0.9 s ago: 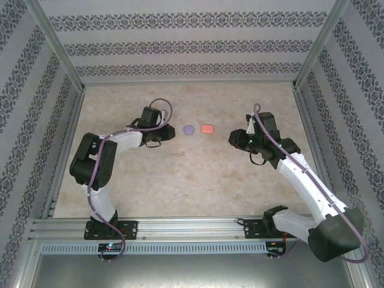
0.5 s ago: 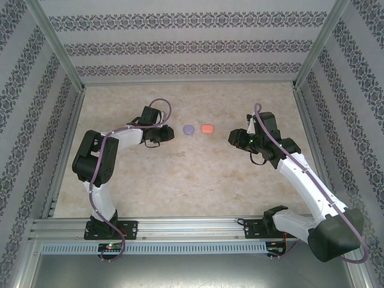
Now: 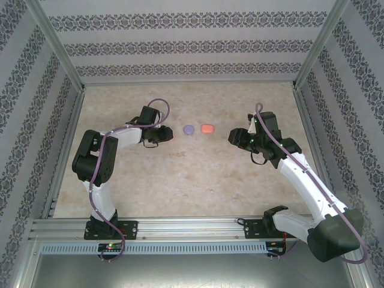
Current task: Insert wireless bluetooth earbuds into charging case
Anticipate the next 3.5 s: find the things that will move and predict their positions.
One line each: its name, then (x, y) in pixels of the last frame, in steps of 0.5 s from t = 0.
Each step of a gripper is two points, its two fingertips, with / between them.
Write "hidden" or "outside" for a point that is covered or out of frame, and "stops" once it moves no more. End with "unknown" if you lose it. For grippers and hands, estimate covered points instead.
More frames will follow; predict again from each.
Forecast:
robot's left gripper: (167, 136)/(173, 135) (150, 127)/(163, 124) (132, 115)/(152, 112) (109, 117)/(133, 119) (117, 141)/(139, 144) (122, 137)/(142, 141) (121, 136)/(141, 139) (117, 131)/(137, 132)
robot's right gripper: (230, 135)/(238, 138) (232, 133)/(242, 137) (237, 122)/(256, 128) (252, 120)/(274, 128) (257, 133)/(280, 136) (260, 130)/(282, 133) (250, 137)/(270, 138) (250, 128)/(271, 129)

